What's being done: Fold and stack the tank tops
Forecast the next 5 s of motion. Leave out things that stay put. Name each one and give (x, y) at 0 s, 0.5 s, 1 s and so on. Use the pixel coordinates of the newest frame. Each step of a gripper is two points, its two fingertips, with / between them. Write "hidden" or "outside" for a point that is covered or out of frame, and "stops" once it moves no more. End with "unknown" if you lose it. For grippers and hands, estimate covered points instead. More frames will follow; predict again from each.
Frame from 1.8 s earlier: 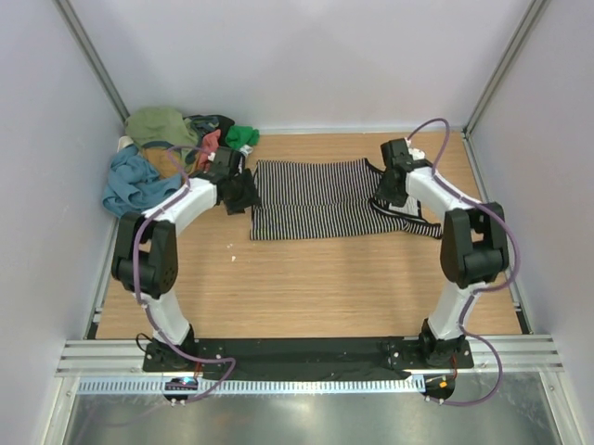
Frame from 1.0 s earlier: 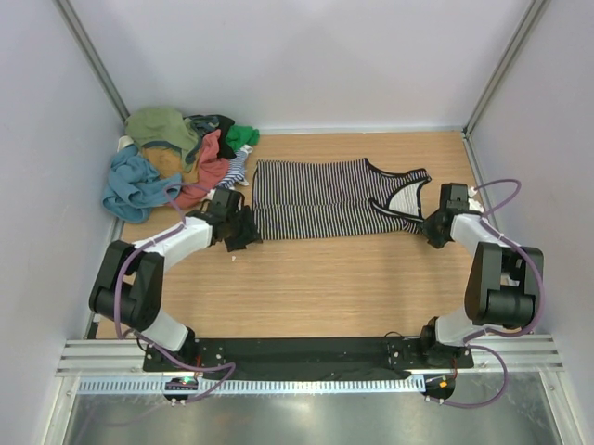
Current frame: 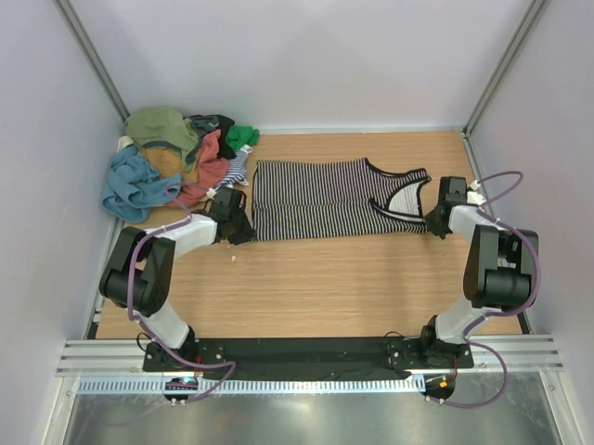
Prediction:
black-and-white striped tank top: (338, 199) (337, 215) (336, 230) stops
robot's left gripper: (251, 238)/(254, 237) (249, 247)/(249, 247) (245, 277)/(247, 275) (229, 258)/(244, 251) (238, 204)/(254, 198) (237, 195)/(250, 189) (238, 194)/(252, 189) (246, 188)/(257, 184) (249, 191)/(257, 189) (256, 187)/(257, 187) (253, 186)/(254, 186)
robot's right gripper: (431, 229)/(431, 229) (436, 230)/(436, 230) (449, 252)/(451, 255) (425, 227)/(433, 234) (373, 179)/(384, 183) (362, 177)/(371, 180) (362, 186)/(362, 186) (365, 186)/(365, 186) (365, 187)/(365, 187) stops

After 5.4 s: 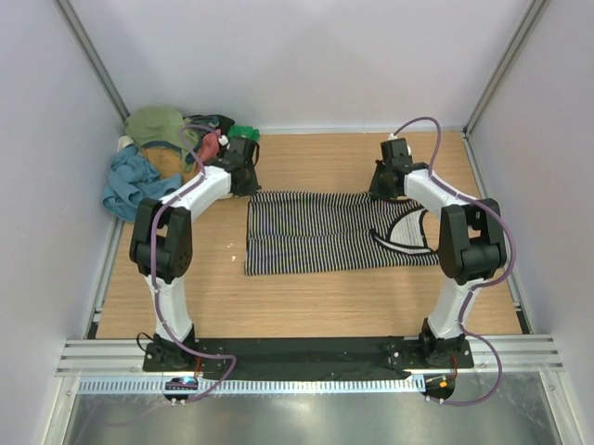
black-and-white striped tank top: (340, 233) (341, 237) (342, 239) (342, 241) (341, 243) (338, 244) (339, 244) (338, 248) stops
robot's left gripper: (252, 193)/(253, 193) (252, 206)/(252, 205) (250, 215)/(251, 215) (248, 219)/(248, 219) (247, 231)/(247, 231) (236, 239)/(247, 235) (239, 235)/(252, 230) (246, 249)/(246, 249) (242, 253)/(244, 252) (237, 251)/(248, 248) (252, 243)/(260, 241)
robot's right gripper: (372, 194)/(372, 194) (376, 209)/(376, 209) (377, 218)/(377, 218) (377, 220)/(377, 220) (377, 233)/(377, 233) (381, 230)/(387, 232) (371, 230)/(377, 232) (374, 242)/(374, 242) (376, 243)/(376, 243) (375, 239)/(377, 240) (326, 230)/(328, 230)

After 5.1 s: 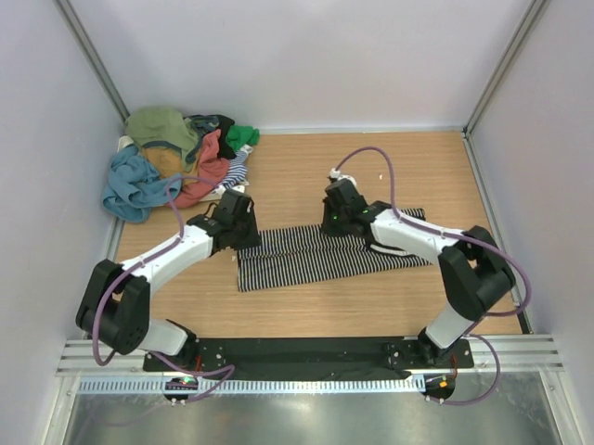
black-and-white striped tank top: (334, 250) (334, 250) (335, 263) (338, 266) (340, 268) (340, 269) (339, 268) (331, 264) (327, 247) (327, 229) (330, 221)
robot's left gripper: (253, 244)/(261, 242) (254, 267)/(258, 266) (253, 271)/(256, 270) (251, 269)/(254, 268) (242, 271)/(256, 268) (243, 257)/(259, 254) (244, 251)/(249, 250) (237, 253)/(237, 253) (245, 265)/(245, 265) (276, 286)/(276, 286) (302, 294)/(307, 293)
robot's right gripper: (322, 230)/(324, 230) (307, 245)/(309, 245) (311, 260)/(313, 260) (319, 265)/(322, 265) (325, 265)/(339, 265) (366, 259)/(388, 274) (380, 274)/(394, 289) (387, 279)/(388, 280) (390, 235)/(390, 235) (366, 192)/(366, 192) (347, 173)/(351, 177)

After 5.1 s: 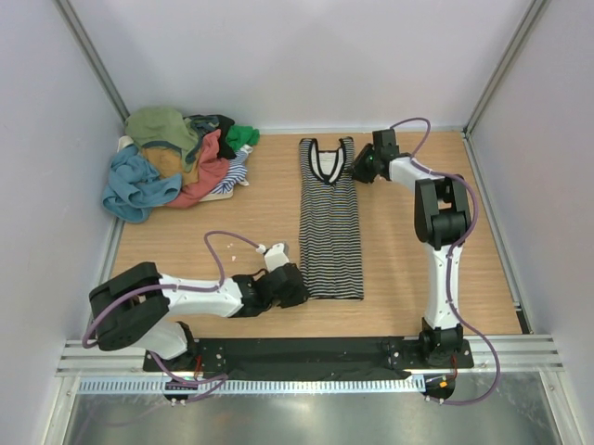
black-and-white striped tank top: (330, 221) (329, 223) (329, 223) (329, 222) (326, 219) (326, 223) (326, 223) (326, 224) (324, 228) (323, 230) (322, 232)
robot's left gripper: (300, 294)/(308, 293) (283, 299)/(301, 295) (275, 289)/(293, 286) (287, 291)/(295, 290) (292, 297)/(292, 297) (295, 303)/(299, 302) (296, 304)/(296, 304) (295, 306)/(296, 306) (295, 310)/(295, 310) (294, 314)/(294, 314) (295, 318)/(295, 318)
robot's right gripper: (347, 173)/(352, 177) (350, 177)/(364, 186) (351, 176)/(362, 182) (351, 173)/(353, 175) (346, 169)/(347, 170) (346, 169)/(356, 174) (313, 166)/(322, 167) (300, 168)/(308, 169) (296, 170)/(304, 172) (294, 172)/(301, 173) (297, 174)/(297, 174)

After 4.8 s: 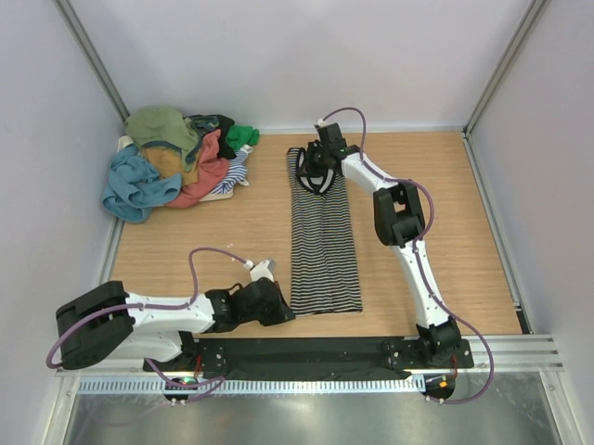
robot's left gripper: (294, 315)/(294, 315) (295, 319)/(296, 319) (290, 318)/(298, 317) (276, 289)/(285, 287) (280, 241)/(285, 239) (285, 220)/(292, 216) (285, 210)/(289, 208) (285, 206)/(288, 205) (282, 204)/(289, 200) (285, 198)/(293, 194) (292, 192)/(294, 191)
robot's right gripper: (296, 175)/(297, 175) (298, 172)/(298, 172) (297, 168)/(301, 170) (315, 179)/(325, 181) (324, 230)/(333, 230) (321, 237)/(329, 237) (318, 238)/(325, 238) (319, 239)/(319, 239) (326, 241)/(326, 241) (320, 238)/(326, 239) (320, 242)/(324, 242)

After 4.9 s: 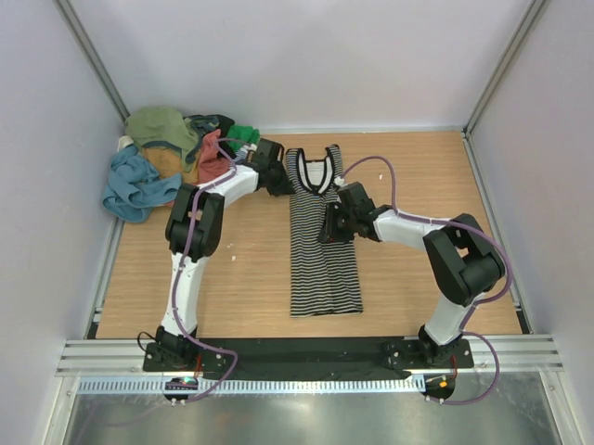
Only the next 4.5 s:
black-and-white striped tank top: (322, 232) (323, 231) (323, 231) (323, 231) (323, 231) (325, 234) (326, 234) (324, 234) (321, 212) (323, 194)
robot's left gripper: (292, 192)/(294, 191) (290, 191)/(295, 189) (276, 197)/(288, 192) (282, 281)/(300, 281) (288, 303)/(302, 302) (298, 305)/(309, 303) (293, 309)/(299, 307) (291, 306)/(291, 306) (294, 258)/(295, 258) (296, 210)/(296, 210)
robot's right gripper: (319, 239)/(324, 240) (322, 241)/(324, 241) (325, 235)/(336, 236) (350, 287)/(366, 289) (352, 300)/(360, 302) (357, 307)/(358, 307) (358, 308)/(359, 308) (357, 301)/(357, 301) (348, 256)/(348, 256) (353, 208)/(354, 208)

